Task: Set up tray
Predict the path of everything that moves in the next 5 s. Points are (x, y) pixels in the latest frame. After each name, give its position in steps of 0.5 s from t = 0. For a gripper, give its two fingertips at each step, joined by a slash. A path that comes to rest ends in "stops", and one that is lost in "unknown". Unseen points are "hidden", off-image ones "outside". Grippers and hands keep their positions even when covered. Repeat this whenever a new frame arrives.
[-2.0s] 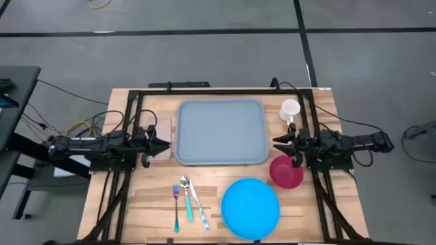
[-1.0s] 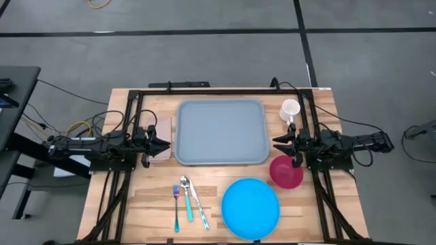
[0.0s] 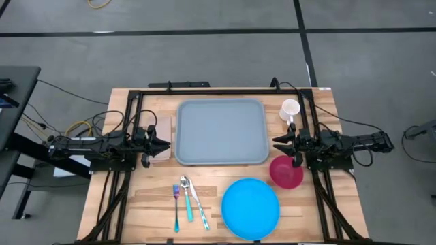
white mug: (290, 111) (290, 111) (290, 111) (290, 111) (290, 111) (290, 111) (290, 111) (290, 111) (286, 110) (264, 106) (254, 105)
robot's right gripper: (273, 145)/(272, 140) (273, 145)/(272, 140) (274, 143)/(273, 140) (280, 121)/(279, 120) (272, 105)/(277, 104) (276, 105)/(281, 103) (280, 109)/(285, 107) (282, 114)/(286, 113) (278, 113)/(278, 113) (251, 101)/(251, 101) (248, 110)/(248, 110)

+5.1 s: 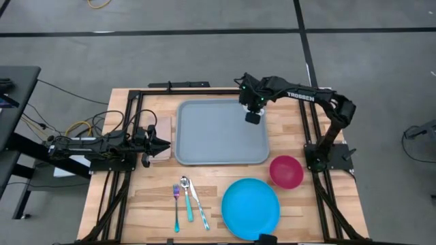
robot's right gripper: (250, 109)/(250, 109) (251, 108)/(251, 108) (248, 109)/(248, 109) (250, 109)/(250, 107) (247, 103)/(248, 100) (246, 139)/(247, 134) (252, 177)/(251, 171) (248, 186)/(248, 181) (246, 181)/(246, 176) (245, 182)/(245, 177) (246, 182)/(246, 181)

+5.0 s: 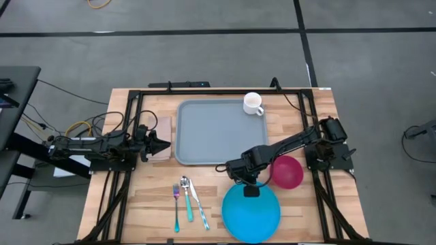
blue plate: (251, 212) (251, 212) (251, 212) (247, 207) (238, 197) (234, 163) (235, 136) (239, 137) stops
robot's right gripper: (246, 182)/(246, 181) (246, 182)/(246, 180) (251, 184)/(250, 177) (251, 181)/(251, 181) (242, 169)/(242, 169) (242, 140)/(242, 140) (249, 120)/(249, 120) (253, 119)/(253, 118) (254, 118)/(256, 115) (246, 123)/(249, 120) (247, 148)/(250, 145)

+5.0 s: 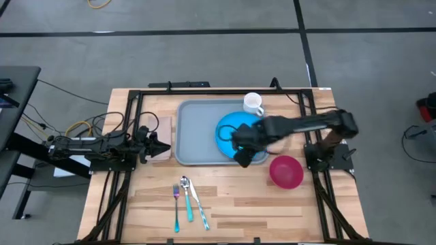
magenta bowl: (286, 172) (286, 172) (286, 172) (286, 172) (286, 170) (275, 151) (261, 136) (251, 132) (244, 130) stops
robot's left gripper: (170, 147)/(170, 148) (170, 149)/(169, 150) (170, 148)/(169, 149) (170, 147)/(169, 149) (170, 147)/(170, 148) (170, 147)/(170, 148) (170, 144)/(170, 146) (171, 144)/(170, 145) (171, 141)/(171, 142) (166, 131)/(167, 131) (166, 126)/(168, 126)
robot's right gripper: (247, 149)/(250, 145) (261, 160)/(264, 159) (272, 170)/(276, 169) (268, 176)/(272, 174) (269, 175)/(270, 175) (262, 158)/(262, 158) (246, 143)/(246, 142) (235, 143)/(236, 143) (222, 140)/(225, 134) (235, 134)/(236, 126) (254, 136)/(254, 128)

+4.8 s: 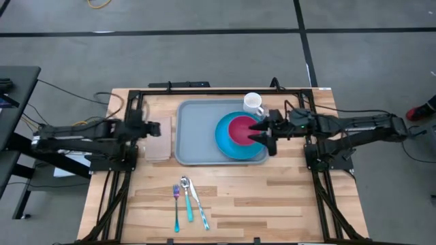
folded pink napkin: (159, 139) (159, 139) (159, 139) (159, 139) (159, 139) (160, 139) (161, 139) (168, 136) (175, 133) (185, 129) (191, 131)
robot's left gripper: (160, 125)/(162, 125) (167, 126)/(170, 126) (169, 124)/(172, 124) (166, 121)/(172, 121) (168, 124)/(173, 124) (169, 124)/(171, 124) (173, 124)/(173, 124) (177, 118)/(177, 118) (193, 117)/(193, 117) (202, 116)/(202, 116) (209, 120)/(209, 120)
robot's right gripper: (248, 136)/(249, 128) (264, 139)/(263, 131) (269, 140)/(268, 133) (269, 137)/(268, 131) stops

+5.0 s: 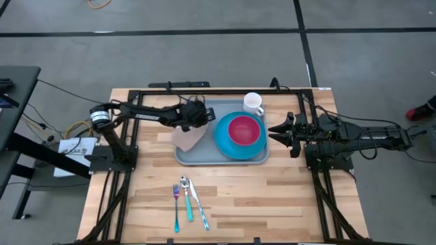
folded pink napkin: (191, 131) (200, 131) (196, 131) stops
robot's left gripper: (209, 120)/(209, 120) (210, 113)/(210, 113) (201, 115)/(201, 115) (202, 115)/(204, 114) (207, 104)/(211, 103) (191, 135)/(196, 136) (175, 169)/(180, 169) (175, 183)/(180, 183) (174, 203)/(180, 203) stops
robot's right gripper: (269, 135)/(268, 130) (269, 135)/(268, 130) (269, 135)/(268, 130) (269, 135)/(268, 130) (271, 135)/(270, 130) (277, 136)/(277, 131) (284, 138)/(283, 132) (278, 147)/(278, 143) stops

